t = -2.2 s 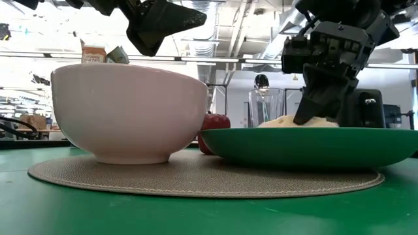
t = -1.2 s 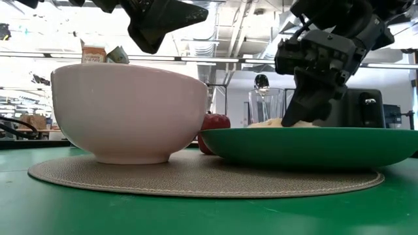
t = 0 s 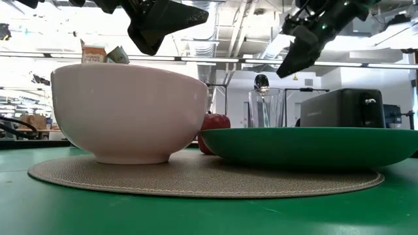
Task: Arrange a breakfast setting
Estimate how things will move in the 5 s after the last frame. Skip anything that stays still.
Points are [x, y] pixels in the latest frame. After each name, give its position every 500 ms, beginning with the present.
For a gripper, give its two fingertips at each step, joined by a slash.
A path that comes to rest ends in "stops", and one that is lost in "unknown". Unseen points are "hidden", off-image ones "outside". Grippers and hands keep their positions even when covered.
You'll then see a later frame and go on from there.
spoon with green and white patterned handle: [265, 110] [265, 110] [265, 110] [264, 110] [265, 103] [264, 78] [262, 50] [261, 21] [249, 13] [246, 5] [246, 4]
robot's left gripper: [206, 15]/outside [209, 21]/outside [209, 21]/outside [209, 21]/outside [209, 21]/outside [210, 29]/outside [209, 33]/outside [221, 18]/outside outside outside outside
robot's right gripper: [277, 72]/[280, 76] [269, 82]/[271, 85] [260, 88]/[262, 91] [259, 89]/[259, 89] [259, 85]/[259, 86] [265, 59]/[265, 60] [263, 28]/[264, 29] outside outside outside outside

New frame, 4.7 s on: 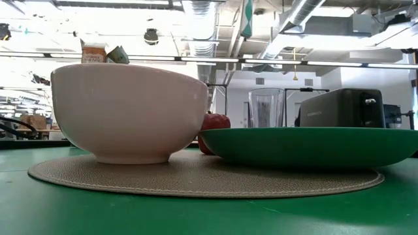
spoon with green and white patterned handle: [248, 3] [246, 4] [239, 8] [232, 11] [229, 13] [231, 8] [235, 2] hidden hidden [24, 16] [24, 56]
robot's left gripper: outside outside outside outside outside outside outside outside outside [91, 4]/[91, 4] [78, 62]/[78, 62]
robot's right gripper: outside outside outside outside outside outside outside outside outside outside/[300, 19] outside/[296, 22]

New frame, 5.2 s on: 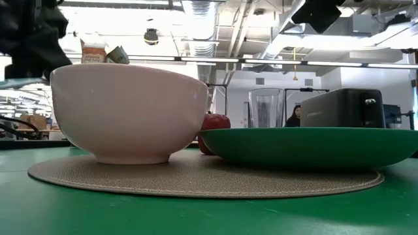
spoon with green and white patterned handle: [24, 82] [27, 118] [30, 141] [32, 145] [34, 149] [39, 152] [42, 155] stops
robot's left gripper: [81, 78]/[81, 78] [87, 117]/[87, 117] [88, 127]/[88, 127] [91, 135]/[91, 135] [94, 144]/[94, 144] [93, 147]/[96, 142] [87, 147]/[90, 142] [101, 96]/[103, 88] [138, 51]/[138, 50] [154, 44]/[154, 44] [141, 27]/[141, 27]
robot's right gripper: outside/[294, 22] outside/[294, 22] outside/[294, 21] [298, 2]/[288, 25] [296, 4]/[287, 26] [296, 4]/[287, 26] [296, 4]/[287, 26] [296, 4]/[287, 26] [281, 15]/[274, 30] [271, 21]/[269, 26] outside

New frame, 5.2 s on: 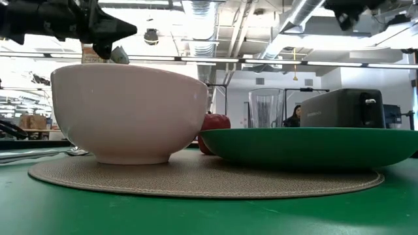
robot's left gripper: [137, 30]/[137, 30] [134, 34]/[134, 34] [132, 36]/[132, 36] [117, 41]/[117, 41] [108, 48]/[108, 48] [104, 52]/[104, 52] stops
robot's right gripper: [326, 2]/[323, 5] [335, 27]/[332, 31] [330, 42]/[327, 46] [330, 54]/[327, 57] [330, 57]/[327, 60] [330, 61]/[328, 64] [332, 73]/[329, 76] stops

